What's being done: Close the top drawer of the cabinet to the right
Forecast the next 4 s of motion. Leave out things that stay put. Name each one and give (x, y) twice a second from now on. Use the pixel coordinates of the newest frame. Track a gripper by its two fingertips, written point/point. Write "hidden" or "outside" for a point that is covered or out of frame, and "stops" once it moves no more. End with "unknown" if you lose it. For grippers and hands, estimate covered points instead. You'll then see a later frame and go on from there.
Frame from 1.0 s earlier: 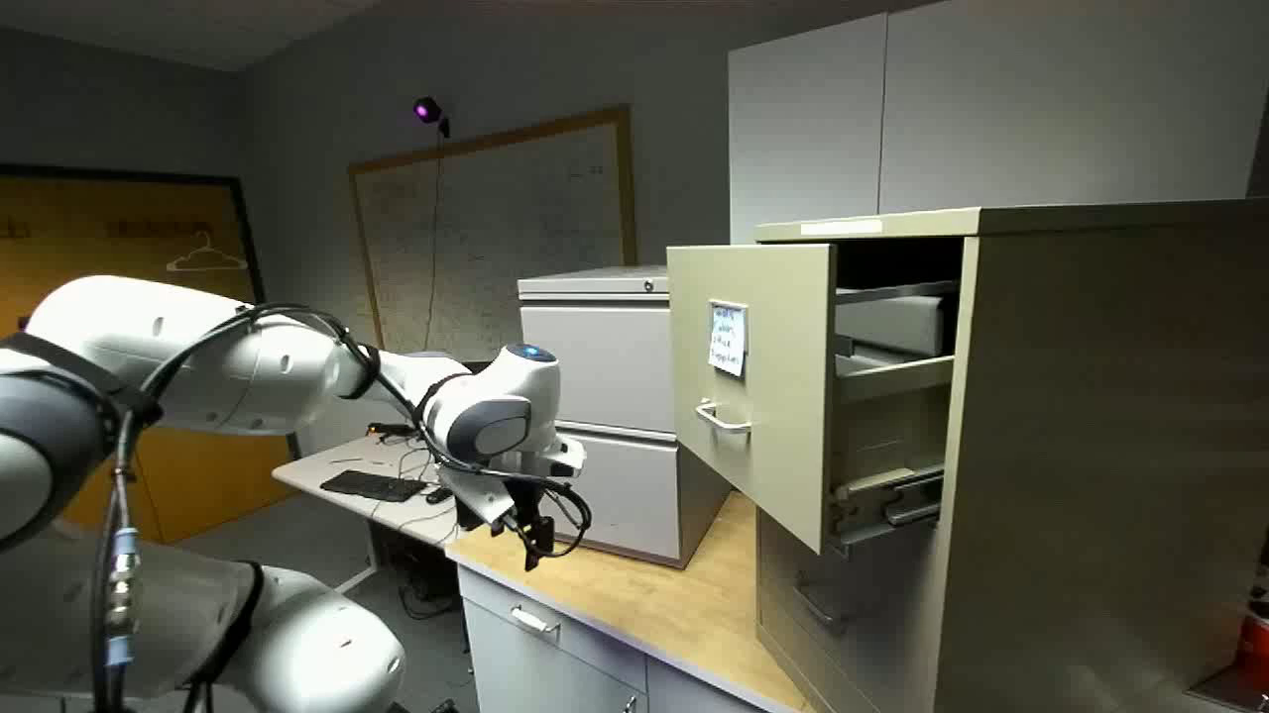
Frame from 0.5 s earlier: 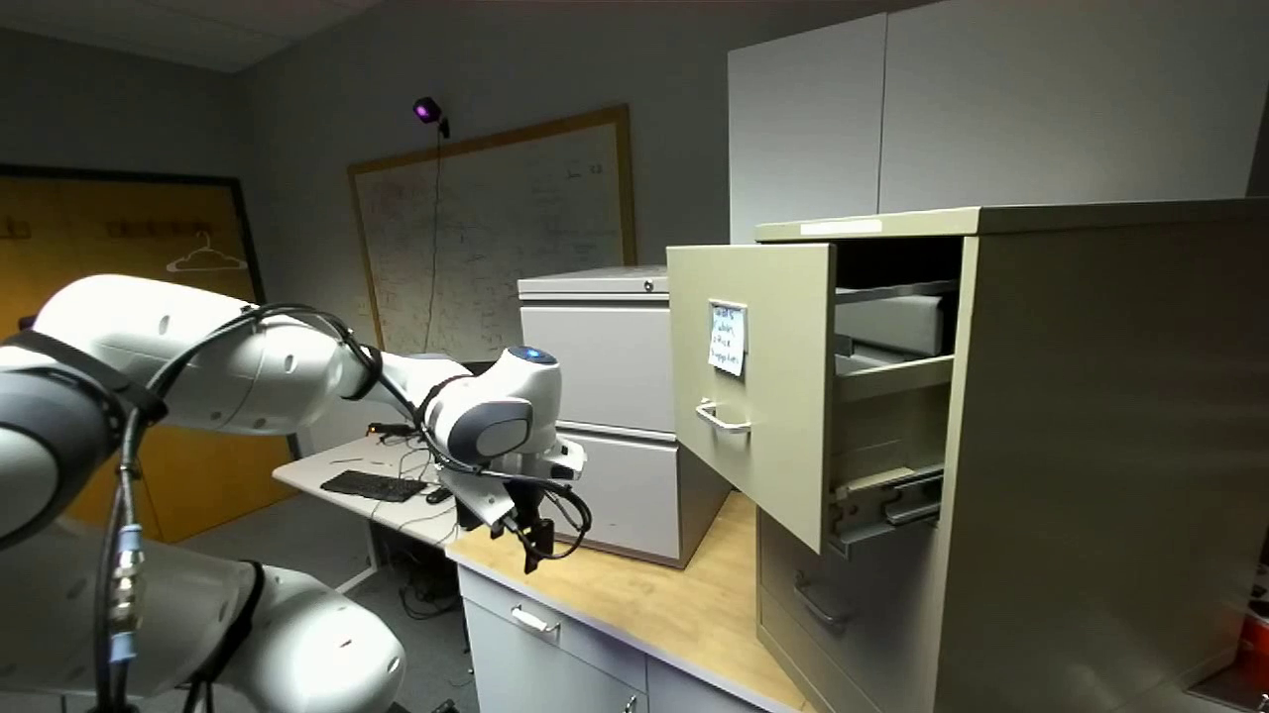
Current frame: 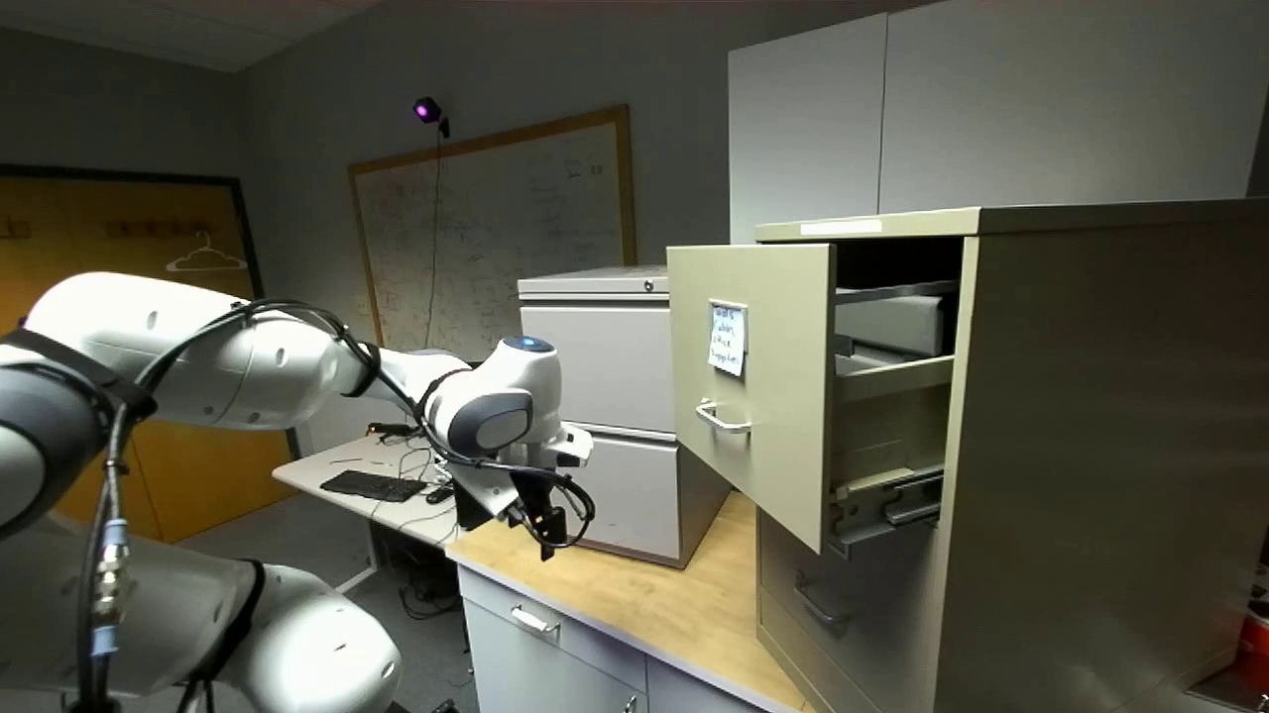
beige filing cabinet drawer: (797, 384) (797, 384) (797, 384) (797, 384) (797, 384) (797, 384) (800, 383) (814, 382) (825, 382)
black robot gripper: (543, 560)/(553, 551) (572, 508)/(580, 499) (600, 456)/(607, 447) (626, 405)/(632, 397) (644, 359)/(648, 355) (661, 318)/(663, 316) (682, 329)/(682, 325) (704, 332)/(704, 328) (718, 331)/(718, 327)

